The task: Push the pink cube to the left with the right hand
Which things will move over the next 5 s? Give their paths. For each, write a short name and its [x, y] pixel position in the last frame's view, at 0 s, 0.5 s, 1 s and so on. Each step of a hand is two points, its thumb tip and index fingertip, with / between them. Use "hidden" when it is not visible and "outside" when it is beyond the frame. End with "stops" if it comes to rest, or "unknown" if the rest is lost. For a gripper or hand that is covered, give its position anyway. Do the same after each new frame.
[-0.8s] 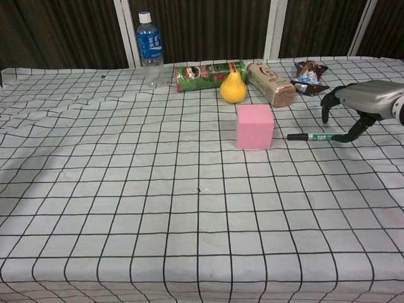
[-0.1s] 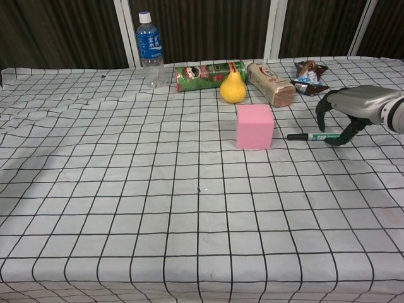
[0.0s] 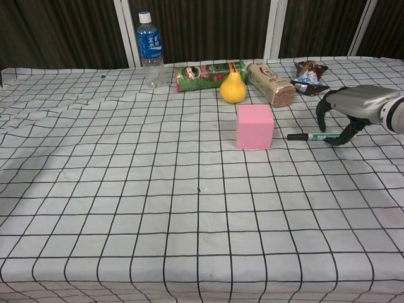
pink cube: [254, 127] [254, 127] [254, 127] [254, 127] [246, 126] [218, 126] [177, 126] [154, 120] [158, 124] [162, 127] [162, 127]
green and white marker with black cap: [322, 137] [322, 137] [324, 137] [321, 133] [305, 126] [271, 125] [227, 126] [198, 121] [231, 108] [294, 118] [315, 132]
right robot hand: [324, 140]/[323, 131] [323, 143]/[323, 133] [321, 141]/[324, 132] [318, 137]/[321, 128] [302, 131]/[305, 122] [268, 130]/[271, 120] [225, 131]/[228, 121] [196, 128]/[200, 117] [229, 114]/[232, 103] [291, 124]/[294, 113] [322, 136]/[311, 118]

